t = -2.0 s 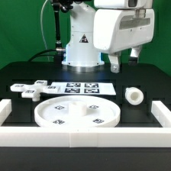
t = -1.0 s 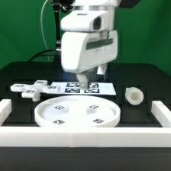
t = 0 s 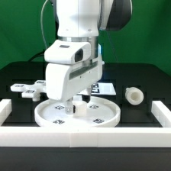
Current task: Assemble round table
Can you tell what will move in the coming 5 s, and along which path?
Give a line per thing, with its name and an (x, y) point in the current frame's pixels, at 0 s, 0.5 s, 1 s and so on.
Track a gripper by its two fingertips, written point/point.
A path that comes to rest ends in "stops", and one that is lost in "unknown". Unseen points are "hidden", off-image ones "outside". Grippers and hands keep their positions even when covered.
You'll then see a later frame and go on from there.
white round tabletop: (77, 113) (78, 113) (78, 113) (87, 114) (97, 115) (107, 116) (114, 117) stops
gripper: (71, 114)/(84, 104) (74, 116)/(84, 108) (75, 115)/(83, 109) (85, 117)/(92, 111) (101, 120)/(106, 113) (111, 120)/(115, 113) (113, 120)/(118, 113) (109, 115)/(117, 105) (105, 92)/(119, 85) (110, 89)/(125, 83) (113, 87)/(137, 85)

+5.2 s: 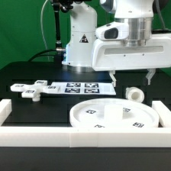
white cylindrical table leg: (134, 95) (134, 95) (134, 95) (134, 95) (134, 95) hidden hidden (127, 77) (128, 72) (128, 71) (122, 76)
gripper: (119, 87)/(144, 85) (121, 86)/(146, 86) (119, 88)/(145, 88) (121, 90)/(145, 90) (120, 95)/(145, 95) (123, 98)/(144, 98) (125, 95)/(140, 94) (118, 80)/(134, 77) (119, 82)/(135, 79) (120, 72)/(137, 69) (111, 70)/(129, 68)

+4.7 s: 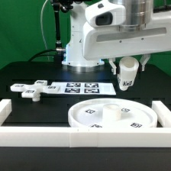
white cylindrical table leg: (127, 73) (119, 77) (115, 82) (115, 86) (115, 85) (115, 86) (114, 90) (114, 92) (112, 92) stops
gripper: (119, 73)/(137, 71) (111, 73)/(129, 71) (106, 76)/(125, 75) (106, 80)/(124, 80) (107, 79)/(125, 78) (107, 78)/(125, 78) (106, 83)/(124, 82) (106, 87)/(124, 86) (100, 85)/(128, 84) (96, 76)/(125, 75) (97, 79)/(126, 77)

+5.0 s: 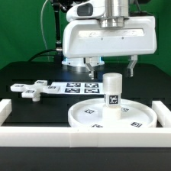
white cylindrical table leg: (112, 92) (112, 92) (111, 92) (108, 92) (111, 92) (115, 93) (117, 93) (115, 93) stops
gripper: (97, 79)/(126, 77) (101, 78)/(129, 74) (90, 83)/(118, 78) (95, 83)/(113, 80) (99, 82)/(119, 81) (109, 82)/(126, 84) (115, 81)/(128, 85) (112, 80)/(125, 86) (106, 80)/(130, 84) (103, 81)/(133, 80) (104, 82)/(133, 78)

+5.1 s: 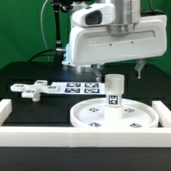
gripper: (106, 83)/(133, 79) (111, 86)/(130, 79) (114, 90)/(124, 81) (117, 91)/(117, 82) (119, 92)/(110, 83) (123, 91)/(107, 82) (120, 89)/(108, 83) (119, 89)/(109, 83) (113, 89)/(114, 84) (111, 88)/(122, 85) (110, 87)/(124, 85)

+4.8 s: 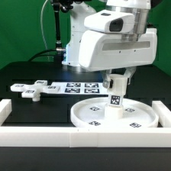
gripper: (110, 87)/(123, 85) (108, 86)/(126, 86) (108, 86)/(126, 87) (109, 85)/(125, 88) (112, 85)/(121, 89) (118, 85)/(119, 90) (119, 85)/(117, 90) (118, 83)/(124, 90) (112, 83)/(130, 88) (106, 86)/(131, 87) (102, 88)/(131, 85)

